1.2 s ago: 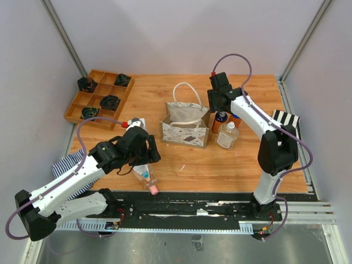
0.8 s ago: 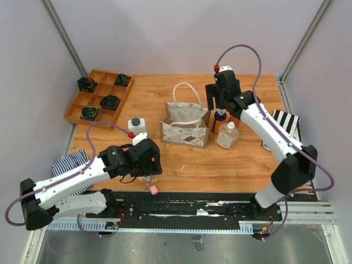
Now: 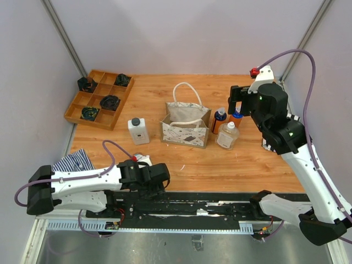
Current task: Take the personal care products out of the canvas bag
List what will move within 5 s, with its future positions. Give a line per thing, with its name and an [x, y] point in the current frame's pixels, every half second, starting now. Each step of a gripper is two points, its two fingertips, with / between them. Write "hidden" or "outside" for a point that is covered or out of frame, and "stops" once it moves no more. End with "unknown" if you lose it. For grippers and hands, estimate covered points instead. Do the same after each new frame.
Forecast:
clear bottle with pink cap: [145, 173] [144, 171] [145, 170] [151, 164] [157, 161] hidden hidden [160, 154] [163, 164] stops
robot's left gripper: [152, 197]/[163, 193] [151, 199]/[160, 194] [151, 194]/[159, 190] [154, 188]/[160, 185] [151, 174]/[157, 172] [153, 159]/[159, 157] [148, 146]/[160, 143] [149, 137]/[166, 132] [162, 163]/[171, 161] [173, 183]/[185, 180] [175, 185]/[185, 180]
robot's right gripper: [230, 99]/[253, 96] [232, 101]/[256, 98] [234, 102]/[259, 99] [237, 104]/[262, 101] [236, 104]/[262, 102] [236, 105]/[262, 102] [236, 105]/[261, 102] [236, 105]/[262, 101] [236, 106]/[261, 102] [237, 108]/[262, 105] [241, 109]/[267, 106]

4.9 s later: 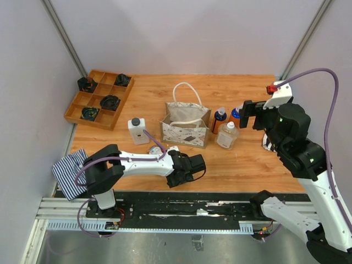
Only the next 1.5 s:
clear bottle with pink cap: [163, 164] [167, 160] hidden [169, 160]
robot's left gripper: [175, 184]/[186, 180] [174, 181]/[178, 179] [170, 166]/[176, 164] [161, 152]/[167, 150]

